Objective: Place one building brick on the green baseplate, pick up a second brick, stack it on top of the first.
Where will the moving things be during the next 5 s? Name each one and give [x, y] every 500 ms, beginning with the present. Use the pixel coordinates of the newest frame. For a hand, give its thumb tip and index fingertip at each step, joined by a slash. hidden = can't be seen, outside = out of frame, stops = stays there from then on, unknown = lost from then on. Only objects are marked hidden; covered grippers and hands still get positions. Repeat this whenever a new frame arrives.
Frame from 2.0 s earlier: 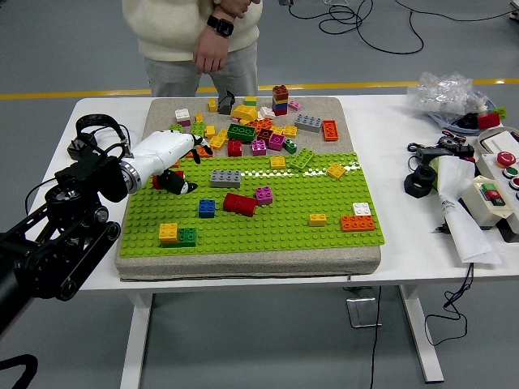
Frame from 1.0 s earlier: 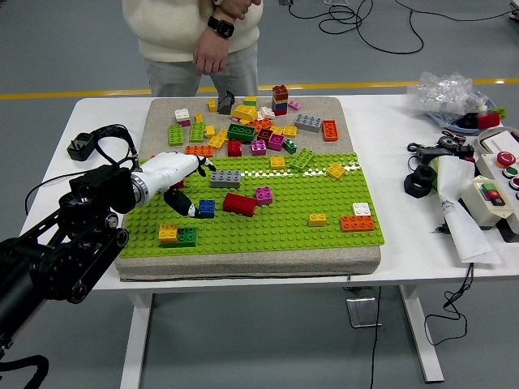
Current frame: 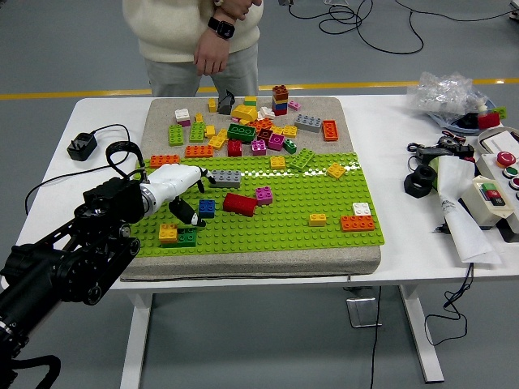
blue square brick: [207, 208] [207, 208] [207, 208] [207, 208] [206, 206] [204, 202] [199, 201] [195, 211] [188, 222] [187, 225] [186, 228]
robot hand: [204, 224]/[215, 182] [204, 221]/[214, 187] [205, 222]/[213, 194] [205, 221]/[212, 198] [203, 216]/[212, 195] [200, 213]/[209, 193] [198, 212]/[206, 191] [194, 222]/[201, 201] [186, 233]/[195, 211] [182, 237]/[193, 214] [182, 240]/[192, 217]

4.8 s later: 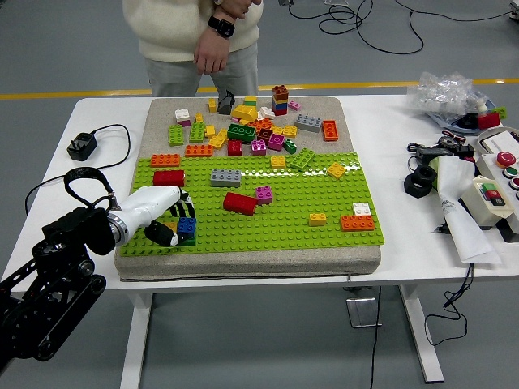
robot hand: [182, 239]/[193, 216] [181, 241]/[191, 218] [180, 241]/[191, 219] [182, 242]/[191, 220] [182, 242]/[191, 218] [187, 240]/[195, 213] [197, 237]/[200, 200] [202, 236]/[193, 204] [200, 242]/[185, 217] [198, 248]/[182, 224] [198, 249]/[183, 227]

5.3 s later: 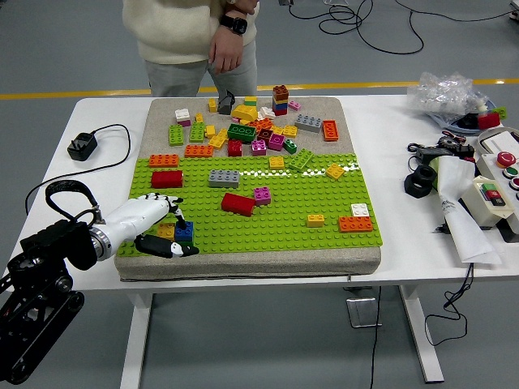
robot hand: [198, 250]/[183, 228] [197, 253]/[183, 229] [197, 255]/[184, 230] [197, 247]/[184, 222] [203, 215]/[192, 185] [204, 200]/[201, 157] [189, 192]/[194, 140] [162, 139]/[148, 84] [123, 93]/[102, 49] [99, 71]/[78, 37] [97, 69]/[77, 39]

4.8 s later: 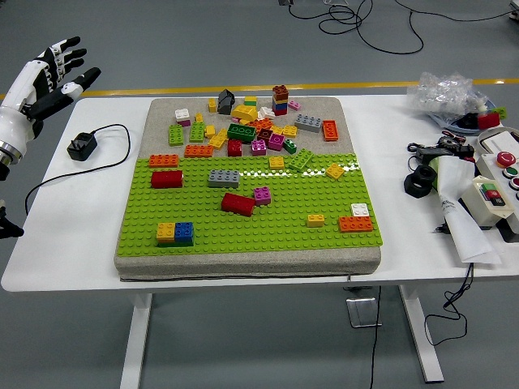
robot hand: [99, 71]/[79, 40] [93, 66]/[75, 37] [95, 69]/[78, 42] [92, 72]/[78, 47] [90, 77]/[76, 53] [87, 77]/[73, 54] [90, 69]/[76, 46] [91, 64]/[77, 40] [89, 60]/[75, 37] stops

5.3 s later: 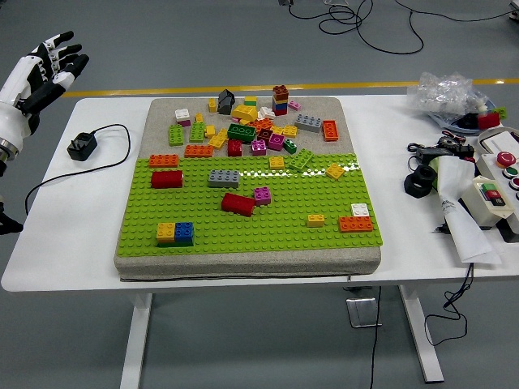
robot hand: [87, 57]/[72, 34] [87, 59]/[73, 36] [88, 60]/[74, 36] [93, 65]/[75, 34] [99, 72]/[74, 30] [94, 71]/[73, 29] [81, 65]/[78, 37] [75, 62]/[81, 43] [75, 63]/[82, 44] stops

